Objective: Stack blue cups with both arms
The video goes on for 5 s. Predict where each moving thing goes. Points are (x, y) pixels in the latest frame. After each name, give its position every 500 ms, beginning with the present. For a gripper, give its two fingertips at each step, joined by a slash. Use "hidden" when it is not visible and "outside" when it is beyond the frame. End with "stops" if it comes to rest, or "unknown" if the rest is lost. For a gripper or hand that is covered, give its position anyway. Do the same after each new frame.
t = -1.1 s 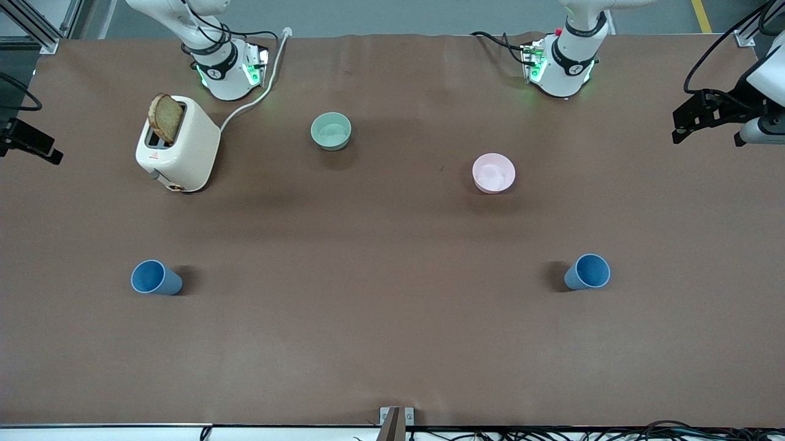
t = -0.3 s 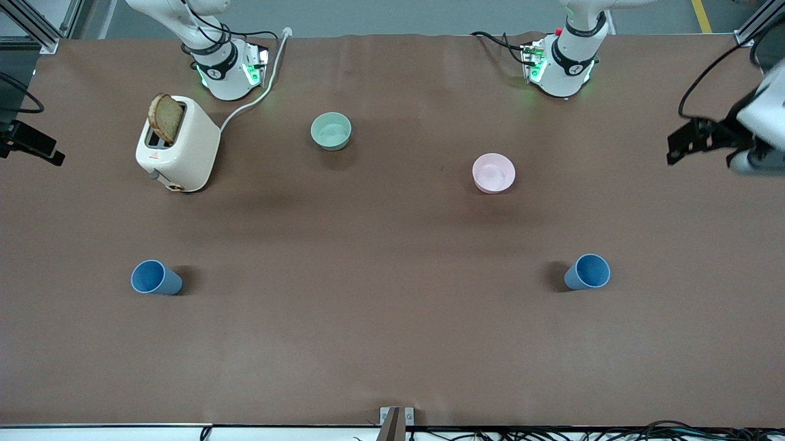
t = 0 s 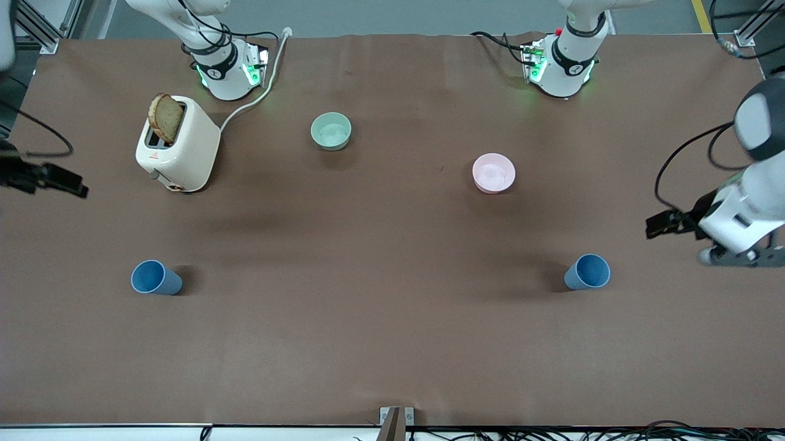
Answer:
blue cup: (156, 278) (156, 278) (156, 278) (157, 278) (146, 276) (132, 271) (167, 277) (216, 271) (276, 252) (372, 213) (397, 211)
blue cup: (587, 272) (587, 272) (587, 272) (584, 270) (572, 271) (484, 246) (404, 225) (397, 221) stops
robot's left gripper: (649, 234)/(694, 235) (607, 256)/(643, 258) (591, 263)/(615, 263) (596, 269)/(603, 269) (590, 272)/(592, 272) (495, 241)/(497, 240) (414, 219)/(415, 218) (405, 219)/(413, 216) (446, 230)/(481, 215) (608, 232)/(654, 218) (700, 192)/(761, 186)
robot's right gripper: (36, 189)/(84, 193) (98, 261)/(137, 260) (115, 276)/(151, 273) (138, 281)/(151, 280) (132, 281)/(133, 281) (116, 274)/(117, 274) (156, 278)/(157, 278) (204, 270)/(205, 271) (257, 255)/(258, 255) (369, 209)/(371, 210) (382, 210)/(383, 210)

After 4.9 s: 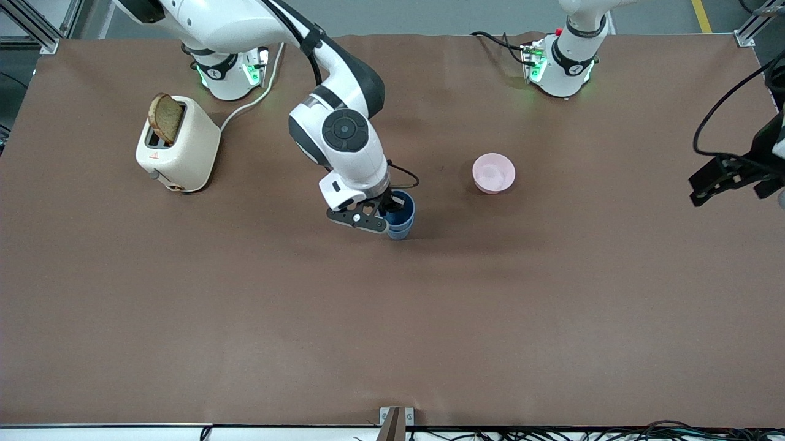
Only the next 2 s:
robot's left gripper: (695, 201)/(754, 194) (704, 167)/(763, 163) (684, 150)/(742, 147) (680, 147)/(737, 145) (678, 147)/(736, 145)
robot's right gripper: (382, 210)/(384, 210) (382, 207)/(383, 208) (381, 210)/(384, 210) (359, 210)/(387, 216) (143, 201)/(188, 216)

